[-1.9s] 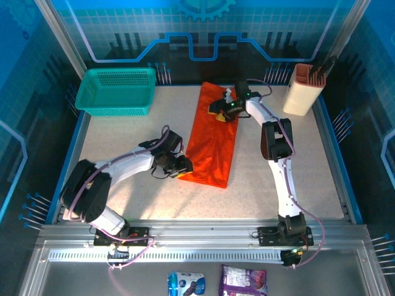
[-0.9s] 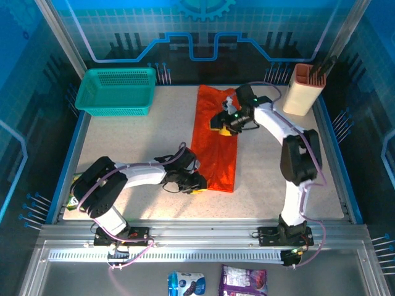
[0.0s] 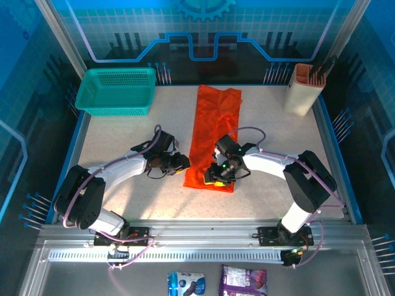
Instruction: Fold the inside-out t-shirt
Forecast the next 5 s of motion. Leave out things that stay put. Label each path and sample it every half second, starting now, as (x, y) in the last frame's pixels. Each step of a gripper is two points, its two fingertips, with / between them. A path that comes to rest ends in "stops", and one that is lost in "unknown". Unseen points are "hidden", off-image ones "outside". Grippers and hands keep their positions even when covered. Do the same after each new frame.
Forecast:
robot's left gripper: (184, 169)/(189, 167) (185, 171)/(190, 168) (191, 170)/(195, 169) (198, 179)/(200, 179) (194, 187)/(196, 187) (196, 183)/(198, 182) (195, 185)/(196, 185) (192, 183)/(194, 182) stops
robot's right gripper: (207, 183)/(214, 184) (210, 186)/(210, 186) (214, 193)/(218, 194) (215, 176)/(219, 177) (213, 175)/(216, 176) (209, 175)/(213, 176) (211, 194)/(214, 195) (230, 183)/(234, 184) (236, 197)/(241, 199) (236, 195)/(241, 196) (235, 193)/(241, 194)

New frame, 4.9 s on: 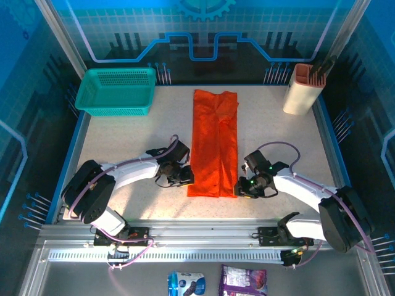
orange t-shirt: (214, 145) (214, 145) (214, 145) (214, 145) (214, 146) (215, 146) (216, 155) (218, 171) (218, 150) (216, 142) (215, 135)
robot's left gripper: (190, 183)/(192, 183) (189, 185)/(191, 184) (186, 187)/(191, 185) (187, 191)/(192, 190) (187, 196)/(192, 195) (191, 196)/(191, 196) (193, 201)/(193, 201) (190, 222)/(191, 222) (196, 169)/(196, 169) (197, 125)/(197, 125) (204, 108)/(204, 108)
robot's right gripper: (236, 194)/(242, 195) (234, 193)/(239, 195) (237, 195)/(237, 195) (237, 195)/(237, 195) (237, 195)/(238, 195) (238, 195)/(238, 196) (241, 202)/(241, 202) (247, 219)/(247, 219) (246, 172)/(246, 172) (240, 129)/(240, 129) (237, 111)/(237, 111)

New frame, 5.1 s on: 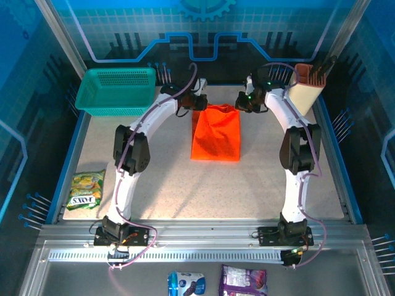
orange t-shirt: (215, 133) (215, 134) (216, 135) (217, 140) (215, 148) (216, 152) (220, 155) (225, 158) (225, 158) (224, 159) (223, 164)
robot's left gripper: (202, 105)/(204, 106) (200, 102)/(204, 102) (206, 121)/(207, 121) (193, 145)/(194, 145) (190, 166)/(191, 166) (183, 160)/(187, 158) (190, 169)/(197, 165) (191, 172)/(197, 168) (192, 171)/(195, 169) (195, 165)/(195, 165) (192, 183)/(193, 183)
robot's right gripper: (236, 109)/(238, 109) (229, 118)/(236, 120) (218, 154)/(223, 156) (234, 143)/(240, 146) (218, 161)/(224, 163) (234, 174)/(240, 175) (241, 165)/(246, 167) (243, 165)/(249, 167) (244, 164)/(250, 166) stops

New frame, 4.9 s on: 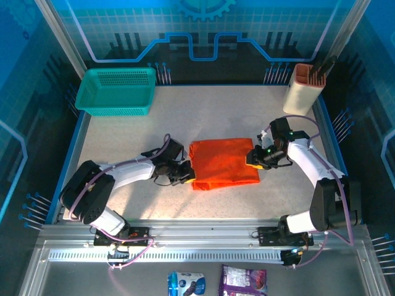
robot's left gripper: (194, 179)/(194, 178) (193, 184)/(193, 184) (195, 177)/(195, 177) (195, 177)/(195, 177) (195, 186)/(195, 186) (194, 188)/(194, 188) (189, 187)/(189, 187) (187, 187)/(188, 186) (180, 185)/(181, 185) (196, 167)/(199, 166) (204, 186)/(205, 186)
robot's right gripper: (247, 163)/(253, 165) (235, 171)/(239, 172) (205, 195)/(205, 195) (204, 192)/(204, 192) (202, 191)/(202, 191) (211, 175)/(212, 175) (238, 173)/(242, 175) (239, 177)/(246, 182) (240, 173)/(247, 180) (238, 153)/(245, 159) (236, 146)/(243, 152)

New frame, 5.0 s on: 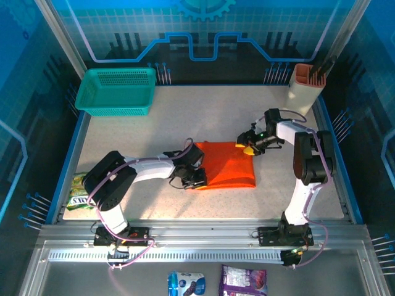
orange t-shirt: (220, 165) (214, 167) (209, 168) (209, 168) (209, 168) (209, 168) (209, 168) (209, 168) (211, 168) (219, 167) (215, 167)
robot's left gripper: (204, 186)/(205, 186) (187, 190)/(189, 189) (204, 162)/(205, 162) (210, 163)/(210, 163) (209, 170)/(210, 170) (209, 170)/(210, 170) (209, 170)/(210, 170) (209, 170)/(210, 170) (196, 162)/(199, 161) (186, 169)/(186, 169) (189, 171)/(189, 171)
robot's right gripper: (236, 146)/(243, 151) (228, 150)/(234, 156) (238, 144)/(245, 148) (243, 153)/(250, 157) (244, 157)/(251, 161) (242, 168)/(247, 170) (239, 169)/(243, 170) (241, 170)/(241, 170) (244, 167)/(244, 167) (252, 165)/(252, 165) (244, 159)/(244, 159)

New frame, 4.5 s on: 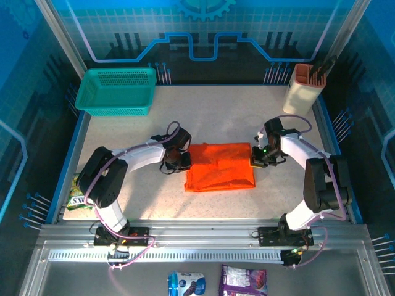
orange t-shirt: (219, 167) (215, 167) (211, 166) (207, 166) (207, 166) (207, 166) (207, 166) (207, 165) (209, 168) (214, 172) (214, 174)
robot's left gripper: (186, 169)/(186, 169) (189, 171)/(189, 171) (192, 172)/(192, 172) (192, 172)/(192, 172) (187, 177)/(187, 177) (188, 177)/(188, 177) (187, 179)/(187, 178) (195, 171)/(196, 171) (193, 184)/(194, 183) (191, 163)/(191, 163) (208, 167)/(209, 167)
robot's right gripper: (252, 165)/(252, 165) (243, 159)/(243, 159) (211, 160)/(211, 160) (194, 168)/(194, 168) (194, 168)/(194, 168) (193, 165)/(193, 165) (195, 161)/(198, 163) (193, 138)/(196, 140) (211, 148)/(213, 150) (225, 164)/(227, 166) (211, 169)/(214, 170)

